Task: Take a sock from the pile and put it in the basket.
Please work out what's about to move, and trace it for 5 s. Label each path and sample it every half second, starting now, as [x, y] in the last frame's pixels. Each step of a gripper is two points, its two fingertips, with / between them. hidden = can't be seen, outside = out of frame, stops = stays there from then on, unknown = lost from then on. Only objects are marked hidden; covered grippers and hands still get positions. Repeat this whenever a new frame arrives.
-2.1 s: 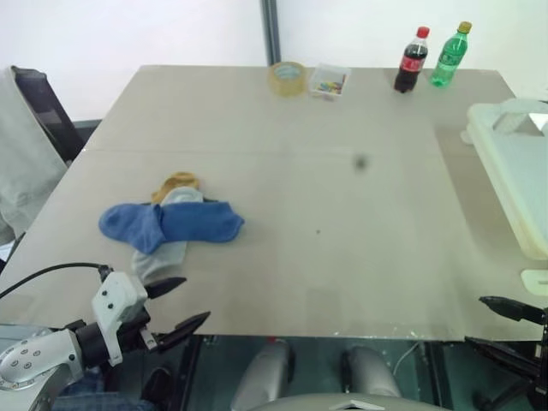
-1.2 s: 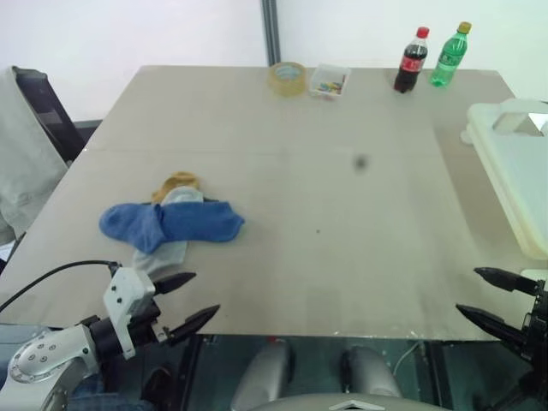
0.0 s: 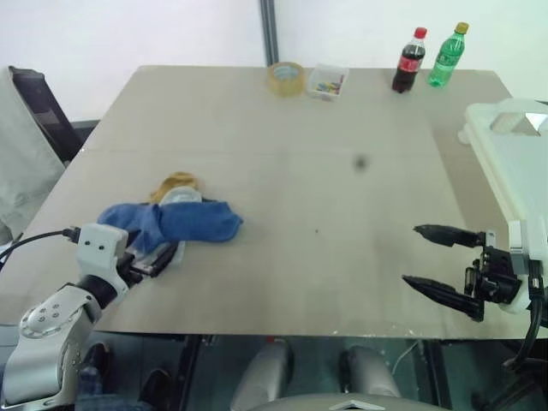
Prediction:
blue ankle sock: [134, 225] [163, 224] [199, 223] [246, 223] [310, 235] [330, 243] [330, 244] [325, 244] [318, 243] [312, 240] [307, 227]
blue ankle sock: [197, 222] [211, 219] [228, 215] [253, 212] [293, 212] [304, 212] [304, 212] [299, 211] [292, 210] [287, 208] [294, 194]
left gripper: [141, 230]/[177, 242] [181, 228]/[202, 237] [225, 228]/[236, 233] [279, 228]/[283, 231] [347, 240]/[350, 244] [358, 239]/[374, 261] [312, 236]/[331, 265] [271, 233]/[293, 258] [244, 220]/[272, 242] [217, 211]/[249, 229] [224, 210]/[255, 229]
right gripper: [414, 229]/[402, 277] [410, 233]/[400, 283] [405, 238]/[398, 292] [405, 239]/[398, 295] [412, 238]/[401, 292] [413, 234]/[400, 289] [402, 215]/[384, 261] [368, 197]/[351, 228] [321, 186]/[311, 203] [303, 184]/[300, 189] [318, 176]/[316, 181]

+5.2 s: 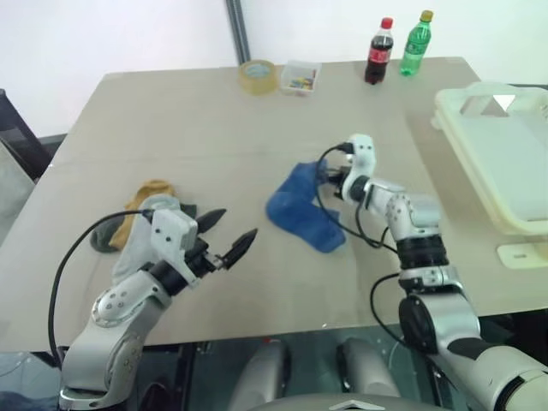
blue ankle sock: [306, 222] [296, 222] [293, 221] [294, 222] [296, 222] [296, 220] [296, 219] [298, 223] [302, 235] [306, 247] [306, 252]
blue ankle sock: [297, 188] [267, 159] [284, 164] [300, 182] stops
left gripper: [227, 210]/[258, 229] [231, 209]/[260, 229] [230, 212]/[259, 232] [229, 211]/[258, 231] [229, 211]/[257, 232] [231, 211]/[258, 233] [235, 219]/[260, 244] [245, 219]/[269, 244] [257, 211]/[282, 232] [269, 202]/[295, 220] [283, 201]/[305, 212]
right gripper: [324, 172]/[323, 177] [266, 140]/[264, 144] [304, 154]/[302, 158] [336, 182]/[332, 190] [331, 211]/[323, 227] [332, 227]/[321, 248] [328, 231]/[321, 244] [329, 225]/[326, 231] [335, 204]/[332, 209] [342, 183]/[339, 187] [343, 165]/[341, 168]

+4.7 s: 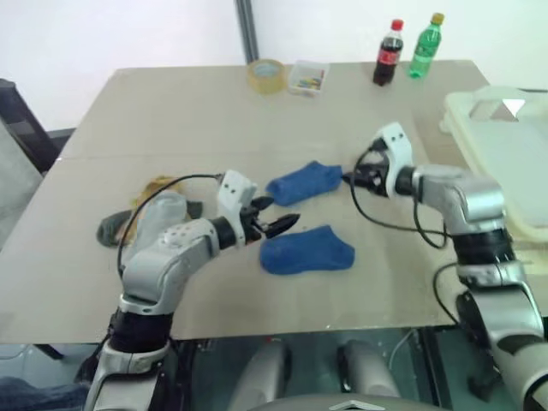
blue ankle sock: [304, 182] [300, 182] [294, 182] [293, 181] [294, 180] [294, 178] [298, 202] [298, 232] [299, 245] stops
left gripper: [274, 199]/[301, 215] [283, 201]/[301, 210] [283, 200]/[291, 204] [270, 198]/[274, 203] [263, 198]/[266, 202] [256, 198]/[258, 201] [251, 219]/[254, 222] [247, 247]/[249, 251] [244, 258]/[247, 261] [254, 255]/[257, 258] [248, 256]/[250, 259]
right gripper: [344, 175]/[342, 178] [340, 166]/[338, 170] [331, 170]/[329, 174] [331, 169]/[329, 173] [333, 167]/[331, 171] [335, 165]/[334, 169] [341, 194]/[339, 198] [345, 226]/[343, 230] [347, 243]/[346, 247] [350, 244]/[349, 248] [347, 242]/[345, 245]

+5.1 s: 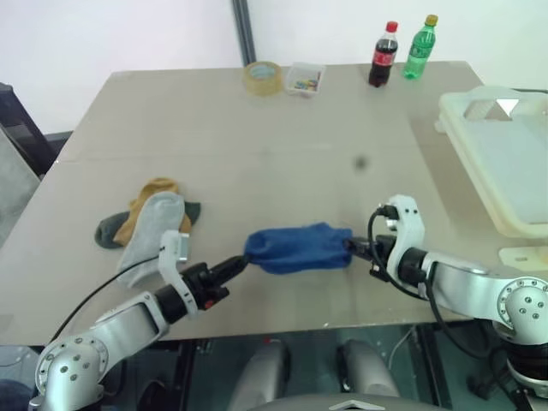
blue ankle sock: [304, 251] [304, 251] [306, 250] [311, 249] [312, 249] [313, 249] [313, 249] [313, 250] [317, 250] [326, 247] [335, 245]
blue ankle sock: [299, 245] [298, 249] [305, 246] [310, 244] [311, 244] [312, 245] [312, 245] [313, 247] [316, 247] [325, 244] [334, 242]
left gripper: [247, 256]/[249, 259] [245, 266]/[247, 270] [256, 259]/[259, 262] [271, 244]/[274, 247] [273, 243]/[276, 246] [275, 243]/[278, 247] [274, 242]/[276, 248] [269, 240]/[271, 243] [299, 235]/[301, 240] [311, 231]/[313, 236] [324, 227]/[325, 232]
right gripper: [346, 241]/[344, 245] [347, 247]/[345, 251] [348, 245]/[346, 248] [348, 241]/[347, 244] [342, 240]/[340, 245] [334, 241]/[331, 246] [327, 241]/[324, 247] [329, 242]/[325, 248] [329, 242]/[325, 248] [330, 238]/[327, 245] [331, 234]/[329, 242]

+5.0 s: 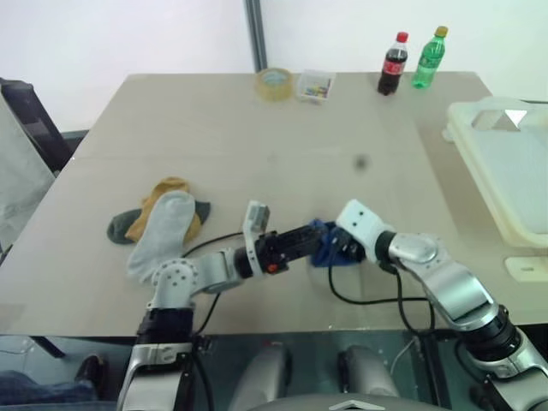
blue ankle sock: [335, 245] [339, 244] [342, 245] [345, 246] [339, 247] [352, 240] [371, 225] [418, 187] [483, 182] [536, 178] [544, 180]
blue ankle sock: [334, 242] [338, 242] [342, 242] [345, 243] [339, 244] [352, 238] [371, 223] [418, 185] [483, 180] [536, 177] [544, 178]
left gripper: [324, 227]/[325, 232] [333, 222]/[334, 226] [339, 221]/[341, 226] [339, 223]/[341, 228] [340, 223]/[342, 227] [327, 222]/[338, 242] [318, 221]/[337, 254] [327, 215]/[347, 251] [341, 196]/[364, 232] [353, 180]/[378, 216] [345, 187]/[370, 222]
right gripper: [331, 234]/[329, 242] [351, 230]/[340, 249] [368, 231]/[347, 254] [369, 236]/[347, 250] [341, 245]/[337, 249] [355, 240]/[352, 244] [374, 227]/[372, 232] [421, 188]/[419, 192] [488, 174]/[487, 178] [541, 163]/[540, 167] outside

